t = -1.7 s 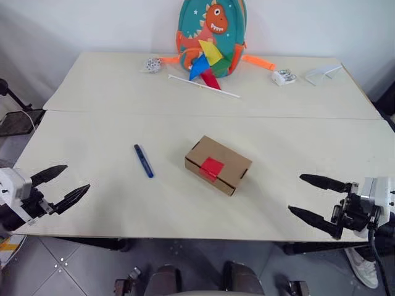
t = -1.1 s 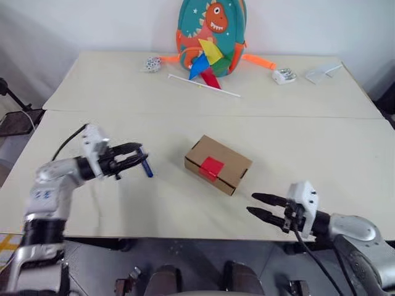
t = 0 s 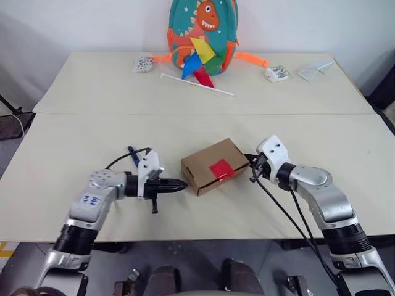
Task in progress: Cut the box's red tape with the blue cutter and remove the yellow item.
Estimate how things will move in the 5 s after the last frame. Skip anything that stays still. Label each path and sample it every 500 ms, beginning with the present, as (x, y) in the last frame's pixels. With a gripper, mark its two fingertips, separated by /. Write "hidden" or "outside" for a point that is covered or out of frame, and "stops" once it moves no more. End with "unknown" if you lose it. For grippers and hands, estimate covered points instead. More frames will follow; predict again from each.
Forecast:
left gripper: (187, 184)/(188, 186) (193, 162)/(193, 163) (195, 160)/(195, 161) (193, 185)/(194, 186) (196, 186)/(197, 187) (185, 172)/(186, 175) (95, 170)/(110, 179) (78, 168)/(103, 177) (110, 162)/(133, 165) (133, 165)/(150, 164) (134, 166)/(146, 165)
right gripper: (243, 155)/(243, 157) (232, 173)/(232, 175) (229, 178)/(228, 180) (232, 165)/(232, 167) (228, 154)/(228, 156) (239, 145)/(238, 149) (258, 151)/(255, 178) (257, 154)/(256, 195) (256, 154)/(256, 196) (254, 155)/(253, 196) (253, 153)/(252, 194)

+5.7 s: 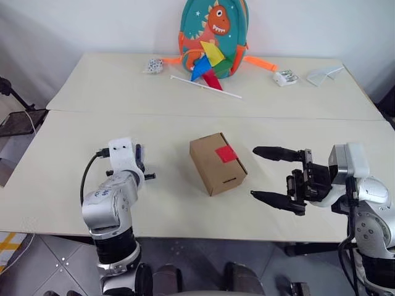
blue cutter: (138, 162) (129, 162) (125, 163) (124, 163) (123, 163) (124, 164) (148, 178) (183, 197) (204, 209) (206, 210) (208, 211)
left gripper: (135, 166)/(141, 166) (126, 166)/(130, 168) (121, 162)/(127, 166) (113, 164)/(126, 171) (109, 166)/(125, 173) (113, 170)/(120, 175) (137, 181)/(139, 186) (171, 198)/(172, 202) (192, 208)/(193, 212) (194, 209)/(195, 213) (195, 209)/(196, 213)
right gripper: (252, 150)/(250, 192) (252, 149)/(250, 191) (251, 149)/(248, 191) (246, 150)/(245, 195) (243, 150)/(242, 198) (243, 150)/(242, 197) (248, 161)/(248, 205) (255, 184)/(253, 222) (250, 200)/(248, 224) (230, 207)/(230, 210) (223, 208)/(223, 212)

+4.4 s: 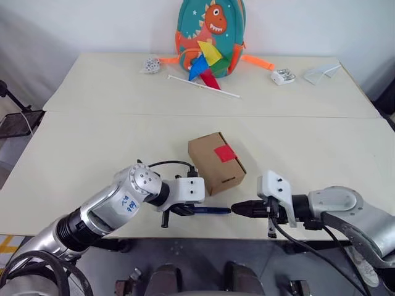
blue cutter: (206, 210) (208, 211) (209, 211) (209, 211) (209, 208) (213, 196) (216, 183) (219, 175) (217, 173) (215, 172) (214, 170)
left gripper: (194, 208)/(195, 213) (195, 209)/(196, 213) (196, 209)/(196, 213) (196, 209)/(196, 213) (196, 206)/(197, 211) (200, 192)/(199, 197) (203, 177)/(202, 183) (207, 168)/(205, 174) (209, 166)/(207, 173) (209, 165)/(207, 172) (209, 163)/(207, 173)
right gripper: (231, 207)/(231, 210) (224, 208)/(224, 212) (218, 210)/(218, 213) (212, 211)/(212, 214) (207, 208)/(207, 211) (213, 192)/(212, 195) (219, 177)/(218, 179) (216, 168)/(216, 170) (209, 171)/(208, 175) stops

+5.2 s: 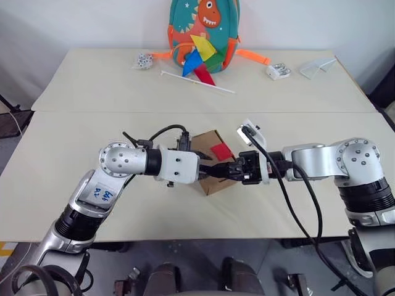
blue cutter: (212, 170) (214, 170) (254, 147) (256, 149) (243, 150) (244, 149) (243, 148) (241, 149) (239, 150) (244, 156) (246, 162)
left gripper: (213, 159)/(210, 175) (172, 138)/(175, 173) (165, 154)/(167, 157) (207, 150)/(207, 152) (209, 153)/(209, 155) (211, 154)/(211, 155) (212, 154)/(212, 156) stops
right gripper: (206, 168)/(206, 171) (208, 168)/(208, 171) (249, 145)/(248, 149) (249, 147)/(248, 152) (236, 147)/(235, 150) (237, 146)/(235, 150) (236, 145)/(234, 149) (233, 146)/(231, 150) (234, 148)/(232, 152) (238, 154)/(236, 158) (240, 160)/(238, 164)

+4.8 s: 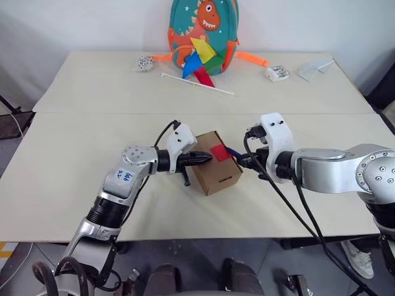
cardboard box with red tape: (213, 162) (214, 163) (214, 163) (214, 163) (214, 163) (215, 163) (212, 164) (208, 166) (206, 169) stops
blue cutter: (244, 158) (249, 168) (254, 167) (279, 162) (313, 176) (325, 184) (328, 184) (331, 184) stops
left gripper: (212, 156)/(212, 158) (216, 156)/(216, 158) (218, 157)/(218, 159) (216, 157)/(216, 159) (199, 154)/(199, 156) (175, 158)/(175, 160) (179, 164)/(180, 166) (184, 171)/(184, 173) (185, 175)/(185, 177) (183, 182)/(183, 184) (185, 173)/(185, 175)
right gripper: (238, 156)/(236, 160) (243, 165)/(241, 169) (248, 164)/(247, 168) (274, 160)/(273, 165) (313, 170)/(308, 175) (331, 167)/(310, 179) (289, 171)/(277, 179) (247, 175)/(243, 179) (227, 183)/(227, 186) (237, 185)/(237, 187) (234, 168)/(234, 170)

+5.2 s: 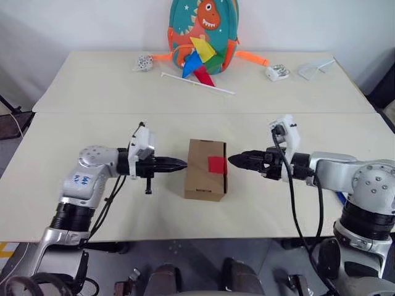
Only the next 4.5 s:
left gripper: (188, 164)/(188, 166) (200, 168)/(200, 170) (199, 166)/(199, 168) (199, 165)/(199, 167) (199, 166)/(199, 168) (201, 166)/(201, 168) (201, 166)/(201, 168) (198, 167)/(198, 169) (196, 169)/(196, 171) (194, 169)/(194, 171)
right gripper: (228, 158)/(228, 160) (229, 163)/(229, 165) (217, 165)/(217, 167) (218, 166)/(218, 168) (220, 169)/(220, 171) (226, 171)/(226, 173) (240, 174)/(240, 176) (240, 157)/(242, 160) (225, 171)/(234, 177) (225, 176)/(226, 178)

